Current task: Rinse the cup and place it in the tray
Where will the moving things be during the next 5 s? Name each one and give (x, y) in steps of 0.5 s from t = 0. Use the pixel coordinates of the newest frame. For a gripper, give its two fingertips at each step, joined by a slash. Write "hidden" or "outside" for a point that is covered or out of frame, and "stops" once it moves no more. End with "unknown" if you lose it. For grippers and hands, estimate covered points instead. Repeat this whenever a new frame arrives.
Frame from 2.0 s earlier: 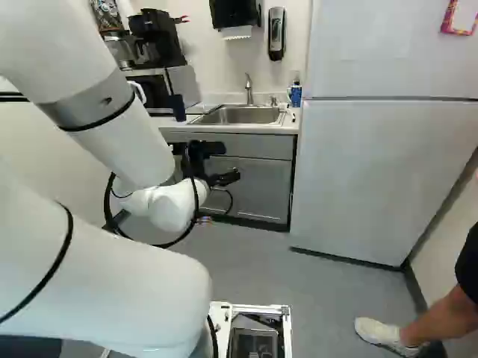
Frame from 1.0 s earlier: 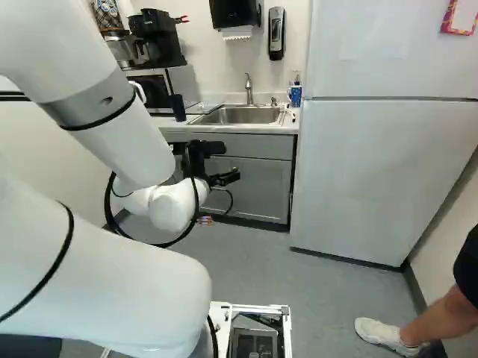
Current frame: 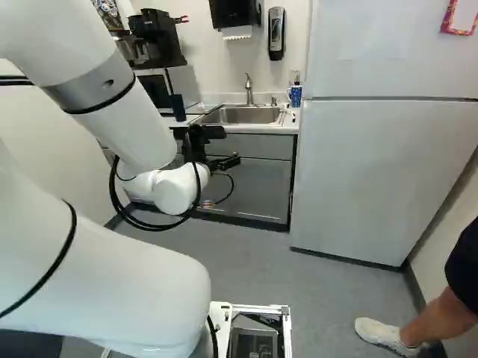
black robot gripper: (195, 154)/(237, 156) (194, 144)/(237, 145) (194, 134)/(237, 134) (194, 124)/(237, 124) (194, 114)/(237, 114) (194, 104)/(237, 104) (194, 95)/(237, 95) (195, 88)/(237, 87) (196, 82)/(238, 81) (196, 77)/(239, 77) (196, 73)/(239, 72)

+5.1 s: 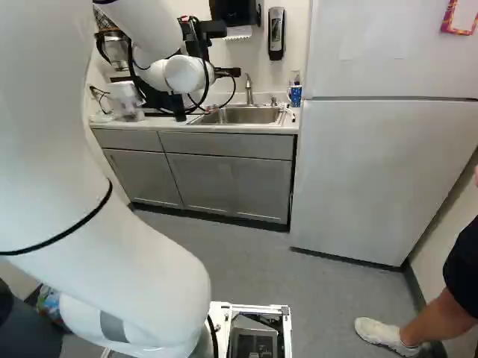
dark blue cup: (178, 108) (178, 108) (175, 109) (168, 111) (158, 116) (160, 118) (161, 120) (150, 126) stops
metal faucet handle: (248, 78) (248, 78) (246, 78) (243, 78) (238, 80) (247, 81) (257, 81) stops
black robot gripper: (196, 72)/(239, 72) (196, 70)/(239, 69) (196, 70)/(239, 69) (196, 70)/(239, 69) (196, 70)/(239, 69) (196, 70)/(239, 69) (196, 70)/(239, 69) (196, 70)/(239, 69) (199, 70)/(240, 69) (203, 71)/(242, 70) (211, 75)/(247, 75)

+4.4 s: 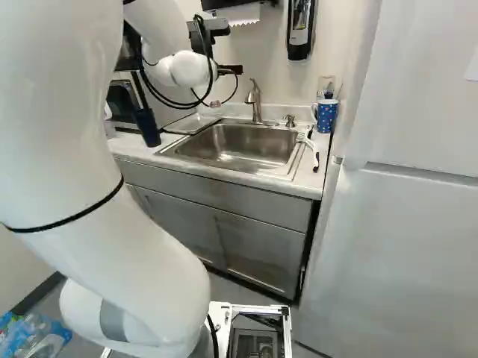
black robot gripper: (202, 70)/(241, 69) (209, 74)/(246, 74) (217, 78)/(250, 79) (223, 81)/(255, 81) (224, 79)/(256, 80) (224, 78)/(256, 78) (225, 78)/(258, 78) (224, 79)/(260, 81) (223, 84)/(262, 86) (222, 98)/(265, 101) (221, 112)/(264, 116)

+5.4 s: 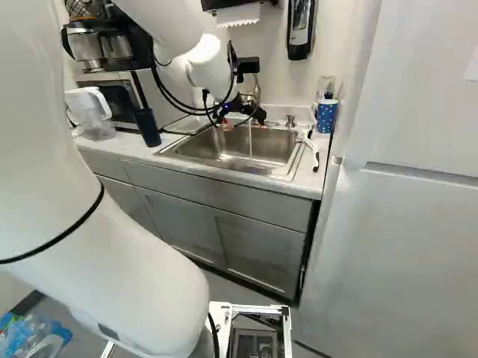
black robot gripper: (220, 121)/(263, 124) (209, 121)/(252, 123) (198, 122)/(240, 123) (186, 122)/(228, 123) (175, 122)/(216, 122) (164, 123)/(204, 123) (153, 123)/(193, 122) (143, 123)/(181, 122) (136, 122)/(173, 120) (132, 121)/(167, 119) (130, 121)/(166, 119)

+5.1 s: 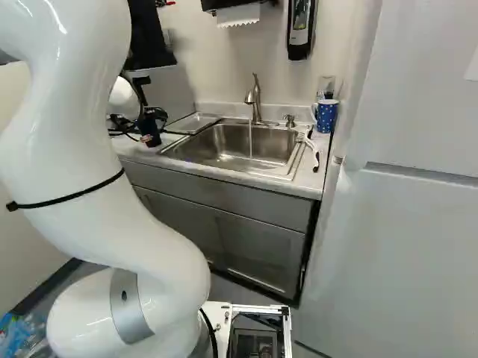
dark blue cup: (149, 128) (149, 128) (149, 128) (149, 128) (149, 128) (149, 128) (149, 128) (154, 122) (162, 115) (171, 110) (183, 110)
black robot gripper: (130, 121)/(166, 119) (130, 120)/(165, 119) (131, 119)/(165, 118) (133, 120)/(167, 119) (135, 121)/(168, 119) (137, 122)/(168, 120) (140, 123)/(163, 122) (144, 117)/(166, 116) (152, 110)/(175, 109) (161, 104)/(184, 103) (172, 103)/(196, 103)

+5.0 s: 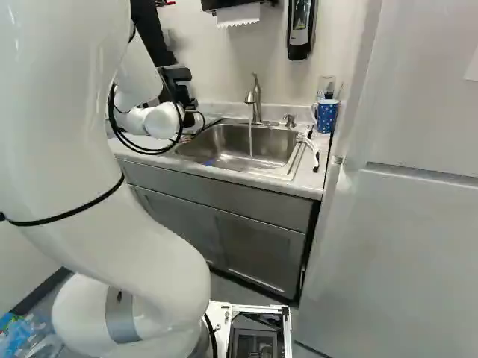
dark blue cup: (183, 110) (194, 109) (206, 111) (219, 119) (231, 125) (242, 131) (251, 133) stops
black robot gripper: (172, 103)/(196, 103) (183, 102)/(207, 102) (195, 104)/(219, 104) (208, 112)/(232, 113) (220, 119)/(243, 120) (231, 125)/(254, 125) (240, 128)/(263, 128) stops

